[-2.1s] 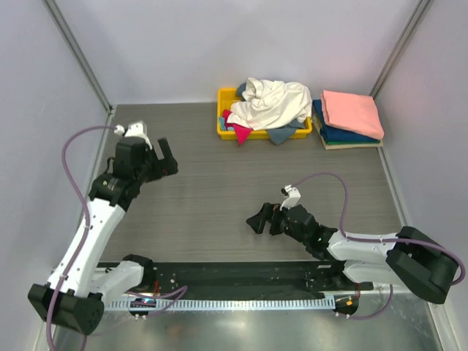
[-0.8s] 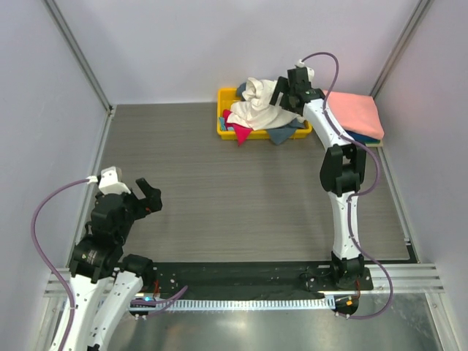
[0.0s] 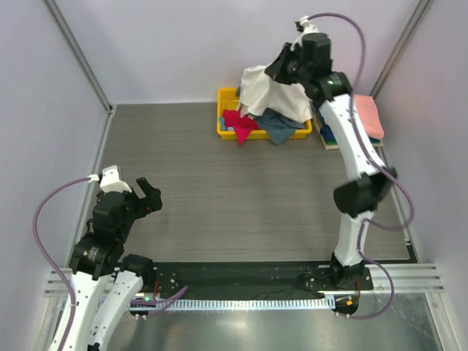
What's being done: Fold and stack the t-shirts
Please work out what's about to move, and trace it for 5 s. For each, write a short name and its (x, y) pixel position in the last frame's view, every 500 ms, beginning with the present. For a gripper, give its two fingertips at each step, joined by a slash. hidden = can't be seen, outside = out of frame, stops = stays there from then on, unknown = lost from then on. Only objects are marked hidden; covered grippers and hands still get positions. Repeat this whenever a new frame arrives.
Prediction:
cream t-shirt: (274, 94) (282, 135) (294, 191) (295, 195) (295, 195) (258, 197) (212, 198) (210, 198) (210, 197) (218, 185) (213, 180)
robot's left gripper: (133, 198)/(159, 190) (132, 198)/(157, 190) (165, 200)/(186, 195) (230, 209)/(254, 212) (251, 200)/(258, 199) (161, 176)/(168, 170) (165, 204)/(185, 192) (193, 256)/(214, 252) (209, 263)/(219, 261) (189, 169)/(189, 169) (161, 171)/(161, 171)
robot's right gripper: (268, 70)/(269, 70) (316, 167)/(339, 180) (324, 175)/(348, 189) (313, 185)/(335, 199) (310, 185)/(331, 198) (305, 188)/(325, 202) (301, 193)/(320, 206) (270, 210)/(292, 218) (272, 212)/(294, 219) (271, 212)/(293, 220) (238, 231)/(260, 231)

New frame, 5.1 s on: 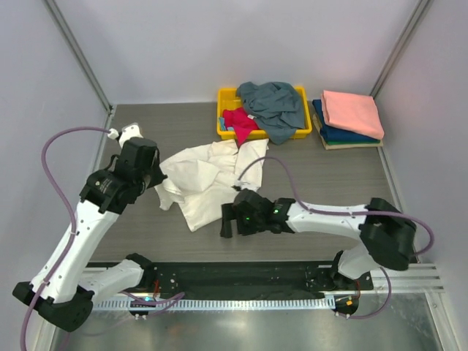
cream t-shirt: (212, 179) (203, 174) (199, 170) (200, 183) (202, 197) (201, 197) (201, 197) (204, 198) (205, 197) (198, 193) (206, 190)
robot's left gripper: (159, 172)/(159, 172) (145, 134)/(145, 134) (145, 138)/(145, 138) (137, 135)/(137, 135) (162, 170)/(162, 170) (163, 170)/(164, 170) (163, 171)/(163, 171) (162, 172)/(162, 172) (151, 162)/(151, 162) (127, 149)/(128, 149) (81, 131)/(81, 131)
robot's right gripper: (222, 233)/(245, 230) (194, 220)/(217, 214) (210, 213)/(210, 213) (255, 183)/(268, 182) (255, 221)/(281, 217) (247, 241)/(268, 238) (249, 240)/(263, 238) (260, 237)/(261, 236) (267, 235)/(268, 235) (272, 232)/(273, 232) (309, 191)/(310, 190)

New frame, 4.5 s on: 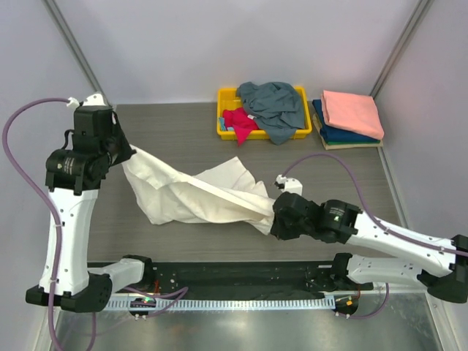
cream t-shirt: (197, 192) (207, 190) (211, 196) (213, 205) (214, 208) stops
yellow plastic bin: (264, 113) (264, 113) (264, 113) (264, 113) (264, 113) (264, 113) (264, 113) (264, 113) (239, 113) (164, 119) (142, 122)
grey-blue t-shirt: (274, 108) (274, 108) (274, 108) (274, 108) (274, 108) (274, 108) (274, 108) (274, 108) (250, 108) (175, 113) (152, 120)
red t-shirt: (240, 124) (240, 124) (240, 124) (240, 124) (240, 124) (240, 124) (240, 124) (240, 124) (216, 123) (138, 127) (113, 129)
robot's left gripper: (126, 148)/(127, 148) (76, 130)/(76, 130) (126, 112)/(127, 112) (146, 155)/(169, 148) (153, 199)/(171, 191) (151, 188)/(167, 180) (145, 198)/(161, 191) stops
robot's right gripper: (273, 231)/(273, 231) (313, 187)/(313, 187) (311, 166)/(319, 167) (305, 158)/(332, 168) (262, 196)/(286, 197) (275, 137)/(298, 144) (285, 116)/(306, 121) (293, 120)/(314, 124) (298, 123)/(302, 124) (191, 132)/(207, 132) (209, 119)/(229, 121)

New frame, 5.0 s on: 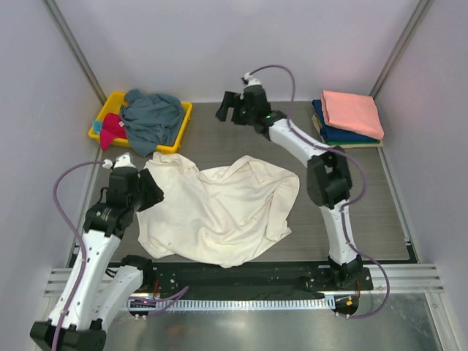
cream t-shirt: (214, 209) (214, 209) (214, 209) (214, 209) (214, 209) (214, 205) (214, 199) (222, 217) (230, 217) (234, 206) (238, 203)
robot's left gripper: (148, 198)/(162, 192) (162, 177)/(175, 169) (170, 164)/(180, 158) (171, 152)/(171, 151) (168, 156)/(168, 156) (165, 151)/(165, 150) (140, 131)/(140, 131) (72, 154)/(72, 154) (60, 137)/(60, 137) (186, 106)/(194, 102) (169, 141)/(184, 136)
robot's right gripper: (215, 116)/(236, 118) (264, 174)/(288, 176) (274, 177)/(298, 180) (264, 176)/(282, 178) (259, 172)/(271, 173) (267, 173)/(267, 173) (285, 138)/(285, 138) (356, 165)/(357, 164) (425, 176)/(425, 176) (325, 131)/(329, 131) (290, 136)/(315, 140)

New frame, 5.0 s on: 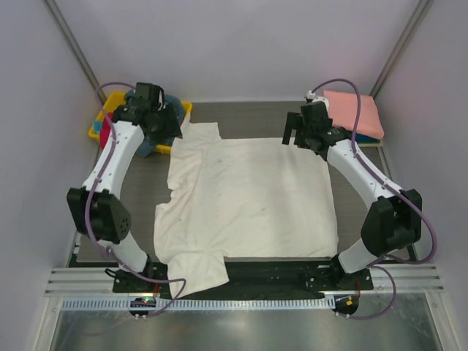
cream t-shirt: (238, 203) (238, 203) (242, 200) (248, 196) (248, 196) (248, 196) (248, 196) (248, 196) (248, 194) (248, 193) (248, 181)
robot's left gripper: (167, 142)/(182, 137) (176, 181)/(188, 176) (168, 173)/(178, 169) (159, 163)/(172, 159) (180, 216)/(195, 214) (189, 275)/(206, 275) (186, 285)/(198, 283) (191, 271)/(191, 271) (186, 259)/(187, 259) (190, 242)/(190, 242) (176, 205)/(176, 205)
robot's right gripper: (288, 139)/(313, 143) (274, 168)/(295, 174) (285, 158)/(304, 167) (286, 157)/(305, 166) (290, 157)/(314, 165) (308, 185)/(332, 196) (321, 183)/(343, 200) (349, 205)/(361, 230) (342, 228)/(343, 231) (341, 219)/(342, 220) (343, 197)/(343, 198)

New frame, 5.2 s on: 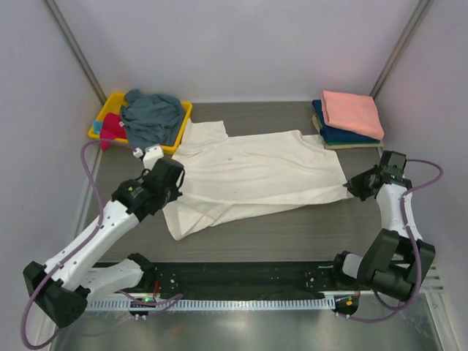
cream t-shirt: (248, 175) (248, 172) (248, 171) (248, 171) (248, 171) (248, 171) (248, 171) (248, 171) (248, 171) (247, 170) (249, 164)
robot's left gripper: (172, 191)/(173, 191) (178, 163)/(178, 163) (168, 156)/(187, 150) (165, 215)/(181, 204) (170, 223)/(184, 210) (170, 221)/(182, 211) (169, 216)/(180, 208) (167, 232)/(183, 220) (169, 225)/(182, 214) (170, 204)/(170, 203) (154, 193)/(154, 193)
robot's right gripper: (346, 186)/(346, 186) (336, 173)/(336, 174) (337, 148)/(349, 169) (332, 190)/(344, 207) (338, 183)/(345, 194) (342, 188)/(342, 189) (341, 188)/(341, 188) (340, 188)/(340, 189) (340, 188)/(340, 189) (337, 188)/(337, 188) (345, 191)/(345, 192)

